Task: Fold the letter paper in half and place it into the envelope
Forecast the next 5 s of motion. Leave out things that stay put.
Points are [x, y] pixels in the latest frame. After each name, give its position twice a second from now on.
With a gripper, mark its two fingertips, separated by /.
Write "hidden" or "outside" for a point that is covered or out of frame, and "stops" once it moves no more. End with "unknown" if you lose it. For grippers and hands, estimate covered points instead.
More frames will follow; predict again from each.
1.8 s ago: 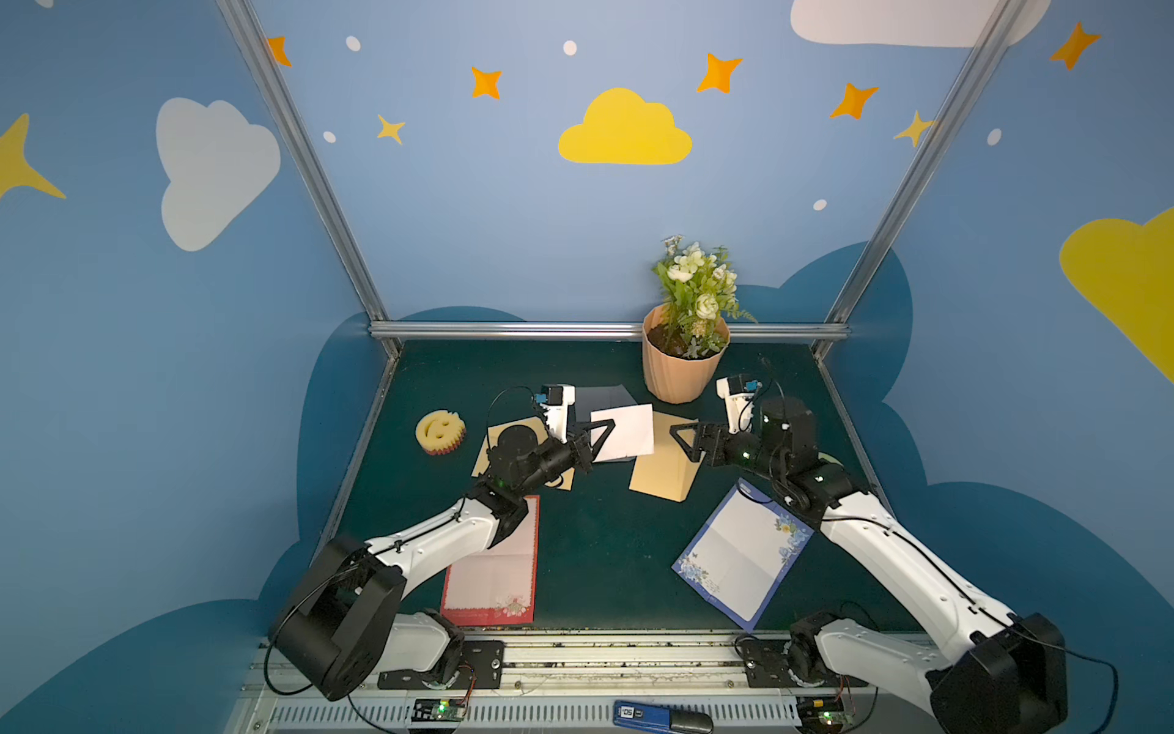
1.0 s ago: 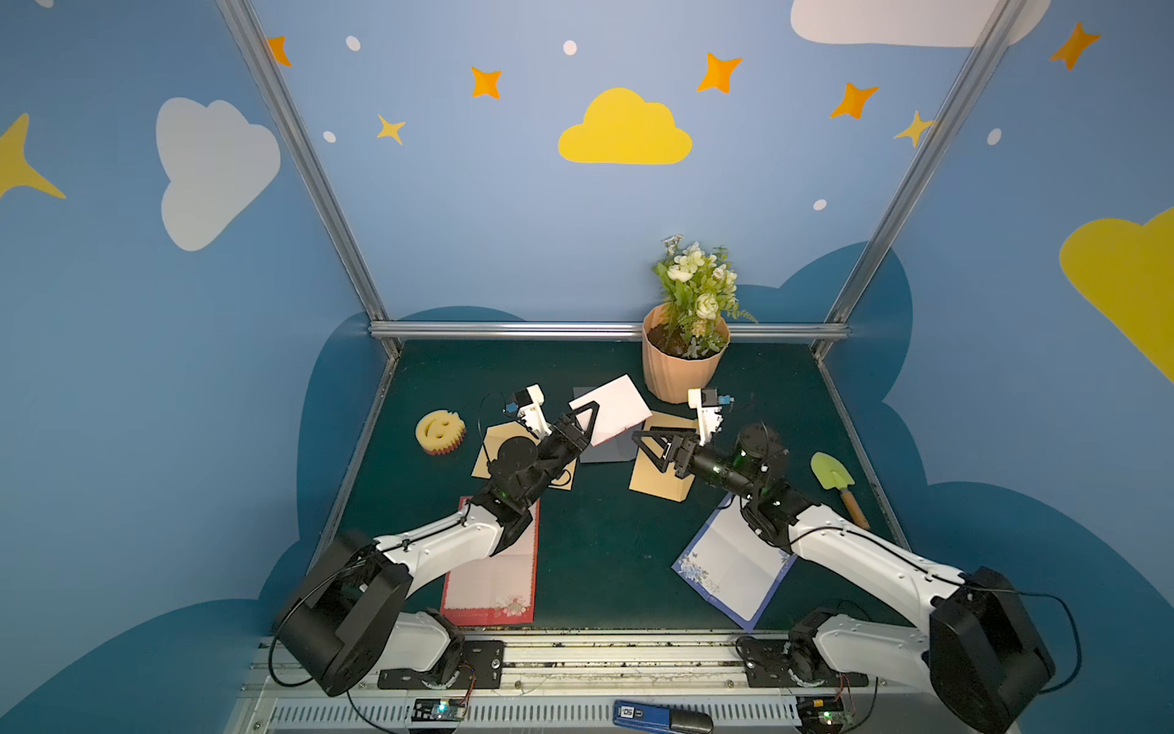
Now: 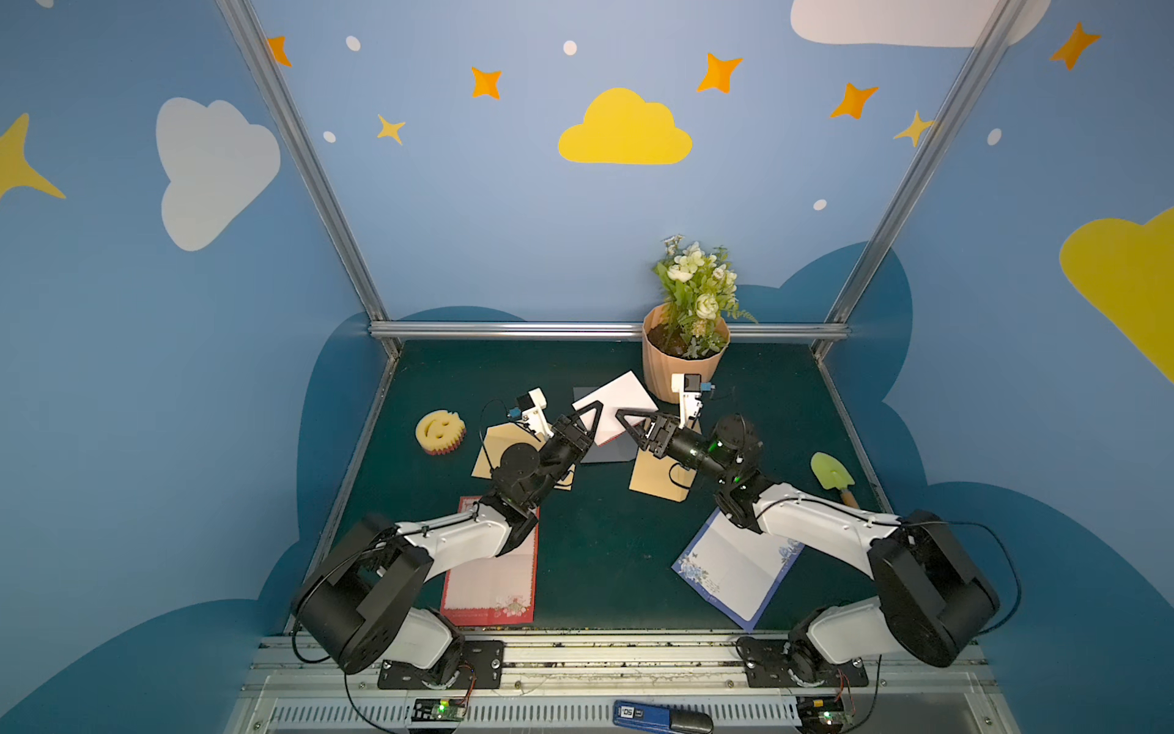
folded white letter paper: [616, 407] [616, 406] [737, 428] [774, 475] [777, 488] [773, 491] [769, 489] [767, 479] [739, 467] [733, 462] [728, 461]
tan envelope: [668, 455] [668, 455] [668, 455] [668, 455] [666, 454] [665, 454] [664, 446] [664, 428] [588, 417] [577, 456] [580, 490]
robot's left gripper: [600, 405]/[600, 404] [601, 409]/[604, 404] [590, 404]/[625, 402] [669, 430]/[707, 444] [686, 458]/[716, 473] [682, 464]/[700, 473] [684, 467]/[685, 467] [667, 435]/[668, 435] [596, 443]/[597, 443] [597, 482]/[598, 482] [603, 456]/[645, 455]
robot's right gripper: [617, 413]/[625, 413] [620, 406]/[620, 406] [735, 427]/[736, 427] [782, 482]/[783, 482] [777, 497]/[777, 498] [775, 496]/[775, 497] [772, 491]/[773, 492] [770, 480]/[770, 481] [741, 464]/[741, 465] [733, 457]/[733, 458] [731, 458]/[732, 458]

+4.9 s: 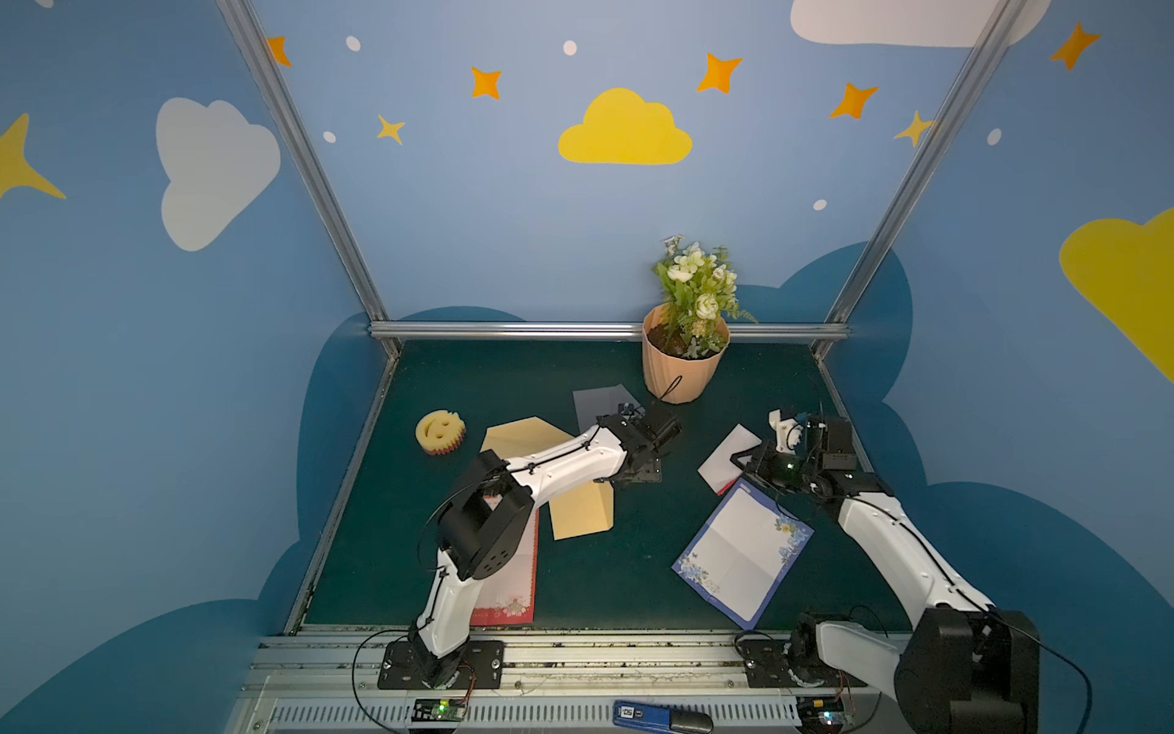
tan envelope: [580, 490] [581, 488] [580, 487] [594, 476] [616, 460] stops
robot's left gripper: [604, 467]/[642, 467] [538, 508]/[583, 499] [552, 524]/[596, 512] [573, 527]/[614, 515] [637, 506]/[674, 494] [597, 452]/[633, 438] [562, 458]/[600, 448] [561, 452]/[600, 445] [566, 468]/[603, 459] [563, 476]/[597, 465] [560, 461]/[585, 452]

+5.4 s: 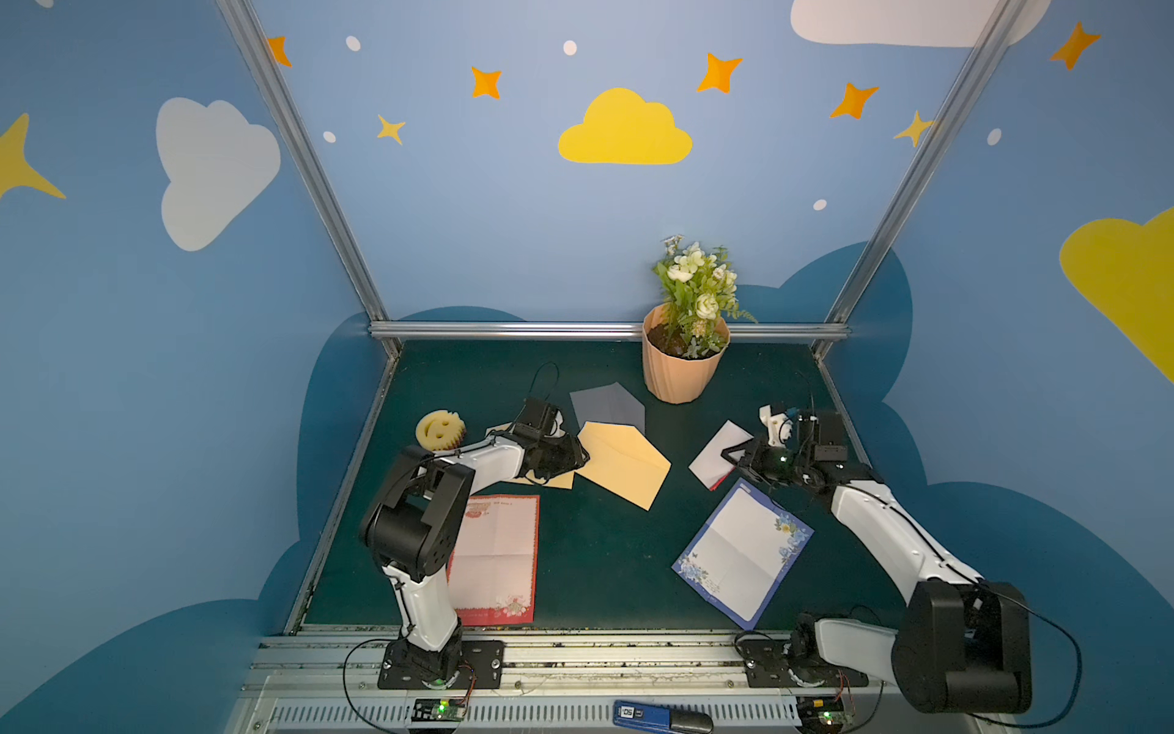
folded white letter paper: [723, 457] [721, 457] [721, 457] [721, 457] [721, 457] [721, 459] [714, 461] [710, 464] [709, 466] [708, 466] [701, 474]
tan envelope: [624, 464] [624, 464] [624, 464] [624, 465] [629, 469] [638, 473] [642, 476] [644, 477] stops
robot's left gripper: [568, 464]/[587, 457] [563, 462]/[584, 454] [563, 462]/[586, 455] [559, 452]/[584, 445] [571, 459]/[587, 453] [584, 480]/[596, 474] [587, 451]/[616, 451] [601, 441]/[626, 452] [613, 447]/[634, 459] [616, 459]/[627, 465] [615, 464]/[616, 465]

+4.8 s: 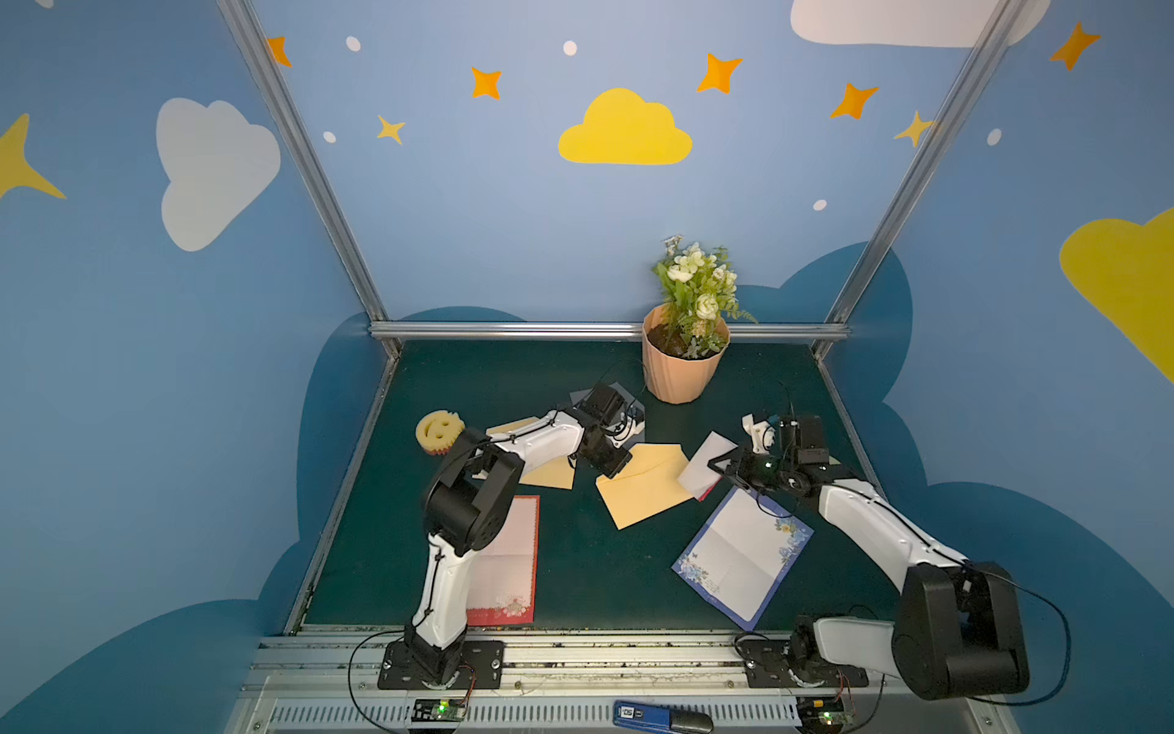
folded white letter paper: [708, 466] [688, 490] [669, 508] [656, 506] [640, 500] [637, 504] [626, 500] stops
tan envelope: [646, 484] [624, 485] [609, 490] [615, 506] [618, 511] [617, 507] stops
robot's left gripper: [620, 465]/[620, 466] [606, 459]/[606, 460] [588, 470]/[588, 471] [595, 486]/[595, 487] stops
robot's right gripper: [709, 463]/[710, 464] [697, 447]/[698, 447] [668, 522]/[668, 521] [643, 501]/[643, 500] [632, 487]/[632, 487] [638, 496]/[638, 495] [638, 505]/[638, 504] [638, 507]/[638, 504] [642, 506]/[645, 496] [635, 506]/[637, 502] [628, 507]/[630, 504]

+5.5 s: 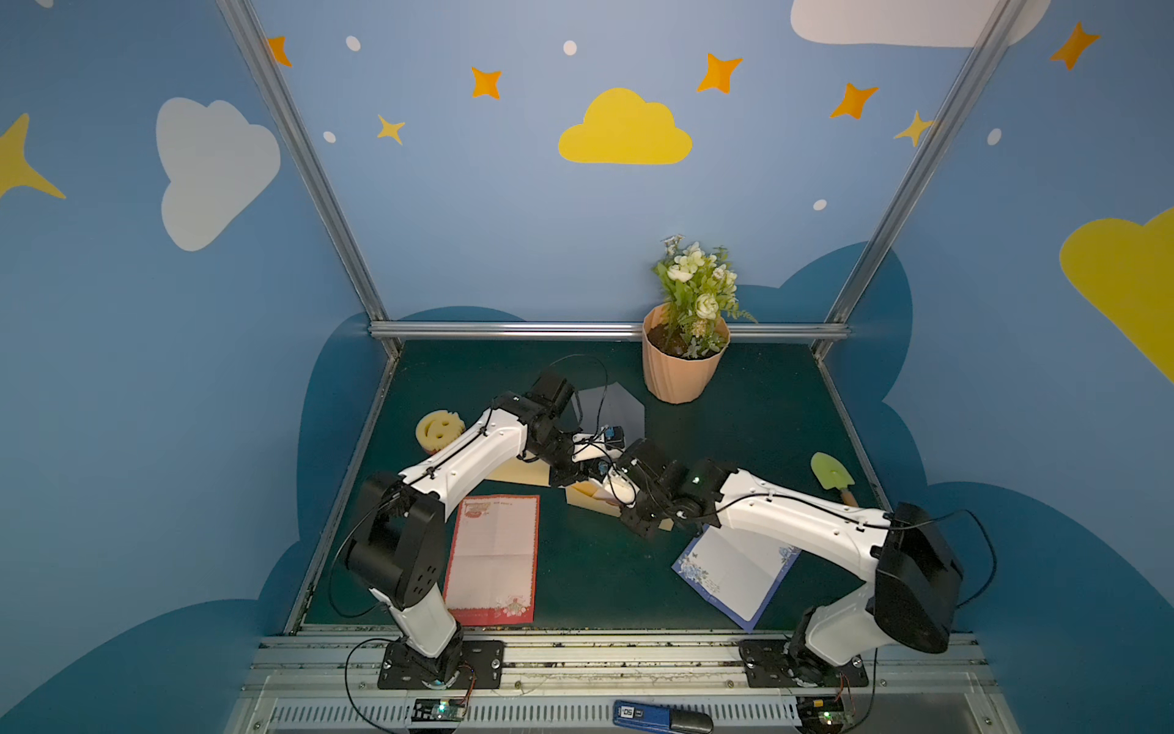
robot's right gripper: [624, 511]/[626, 508] [629, 508]/[630, 506] [635, 495]/[639, 492] [628, 492]/[631, 490] [622, 489]/[624, 487] [636, 488]/[639, 487] [639, 490]/[641, 489] [631, 480]/[633, 479] [624, 483]/[626, 482] [626, 474]/[629, 473] [619, 471]/[621, 470]

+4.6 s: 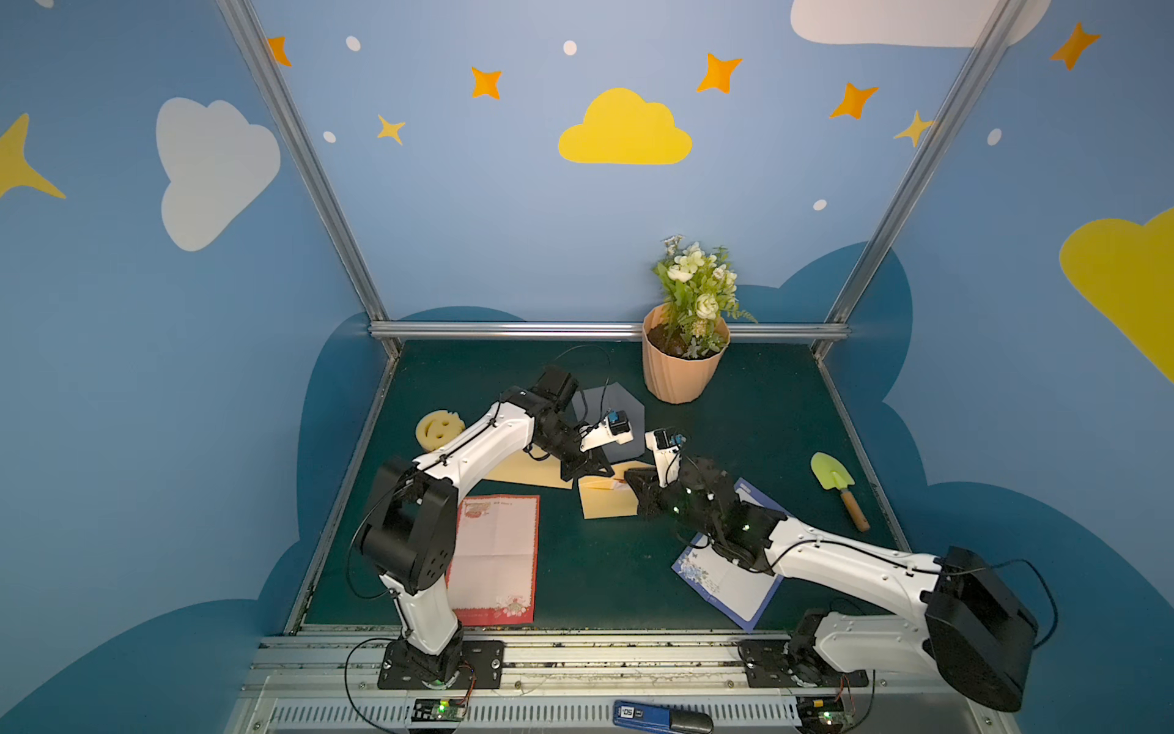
robot's left gripper: [611, 472]/[611, 473] [610, 473]/[610, 473] [610, 472]/[610, 472] [613, 471]/[613, 472] [611, 471]/[612, 471] [584, 495]/[585, 495] [580, 502]/[591, 499] [543, 491]/[558, 484] [576, 494]/[589, 489] [601, 502]/[615, 499] [602, 503]/[615, 500]
robot's right gripper: [626, 473]/[628, 472] [618, 473]/[619, 472] [619, 471]/[621, 470] [658, 461]/[663, 459] [675, 475]/[680, 475] [647, 491]/[652, 491] [635, 497]/[639, 497] [634, 502]/[638, 502] [633, 502]/[637, 502] [634, 497]/[639, 497] [624, 477]/[627, 477]

